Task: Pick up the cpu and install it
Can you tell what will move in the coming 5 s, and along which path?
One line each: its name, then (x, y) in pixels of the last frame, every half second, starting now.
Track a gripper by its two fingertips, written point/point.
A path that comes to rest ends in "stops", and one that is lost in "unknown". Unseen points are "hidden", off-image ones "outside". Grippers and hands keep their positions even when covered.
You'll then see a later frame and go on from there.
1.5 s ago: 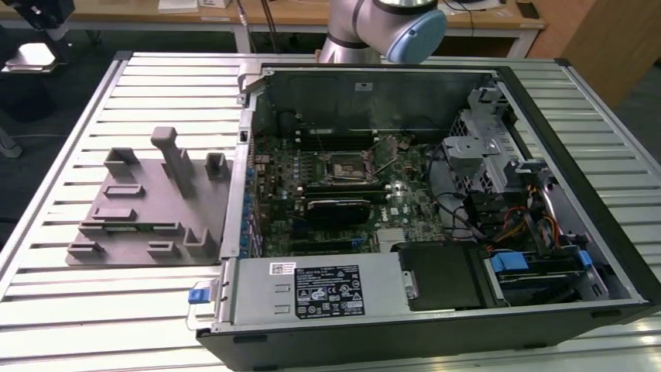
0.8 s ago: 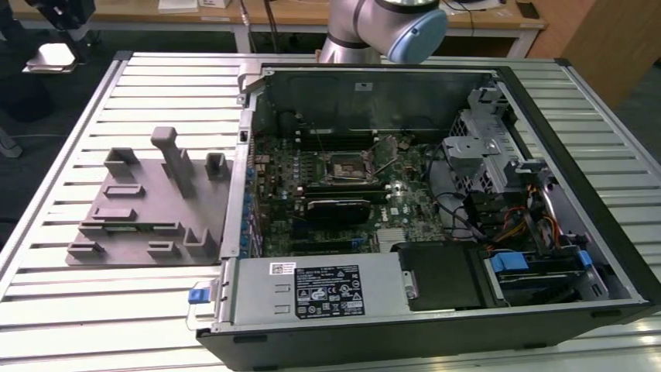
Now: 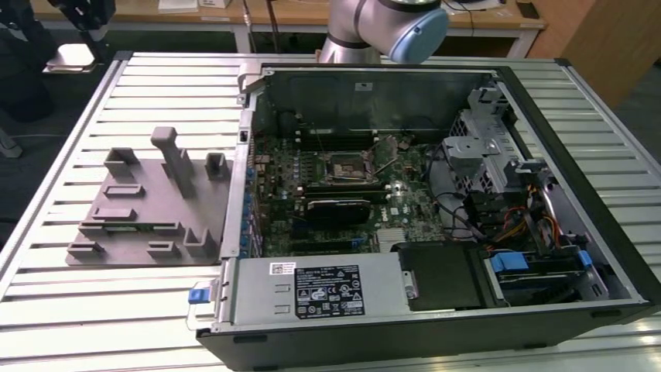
silver square CPU: (71, 59) (88, 60) (104, 62) (121, 63) (137, 65) (151, 68) (165, 72) (177, 75) (190, 78) (202, 81) (214, 83)
gripper: (111, 72)/(69, 72) (125, 73)/(83, 72) (140, 74)/(98, 73) (156, 76)/(114, 76) (171, 79)/(131, 79) (184, 83)/(144, 82) (196, 86)/(156, 85) (207, 89)/(168, 88) (218, 91)/(180, 91) (229, 93)/(191, 93) (241, 95)/(203, 95)

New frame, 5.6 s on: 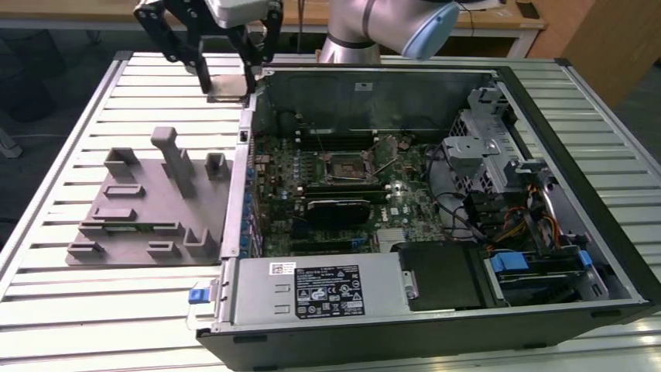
silver square CPU: (228, 88) (247, 92) (265, 96) (283, 99) (302, 103) (314, 107) (325, 110) (337, 114) (343, 119) (348, 123) (352, 128)
gripper: (254, 100)/(217, 100) (272, 105)/(235, 104) (290, 108)/(254, 108) (307, 111)/(272, 111) (322, 114)/(288, 114) (335, 117)/(301, 117) (346, 120)/(313, 120) (354, 124)/(322, 124) (361, 128)/(329, 128) (364, 133)/(333, 133) (367, 138)/(336, 137)

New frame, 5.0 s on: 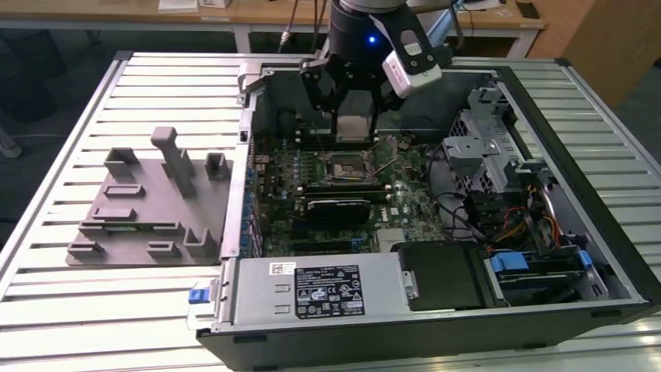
silver square CPU: (352, 128) (355, 132) (355, 135) (354, 138) (353, 140) (352, 141) (351, 143) (350, 144) stops
gripper: (367, 138)/(336, 137) (368, 141)/(338, 141) (368, 144)/(338, 144) (367, 146)/(337, 145) (365, 147)/(337, 147) (364, 148)/(336, 148) (363, 148)/(335, 148) stops

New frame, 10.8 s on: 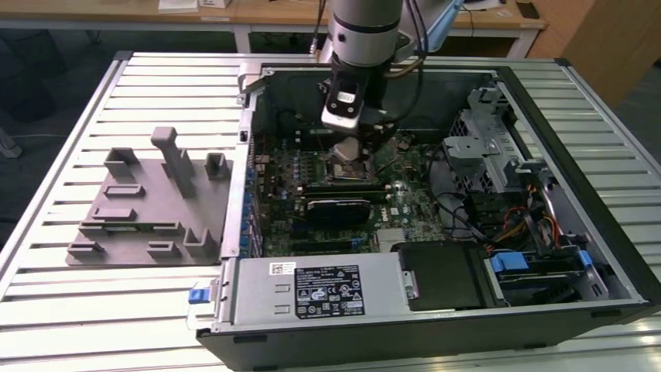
gripper: (359, 164)/(341, 148) (358, 165)/(342, 148) (358, 166)/(343, 148) (356, 167)/(345, 148) (355, 167)/(346, 148) (354, 168)/(347, 148) (353, 169)/(348, 149) (352, 170)/(349, 150) stops

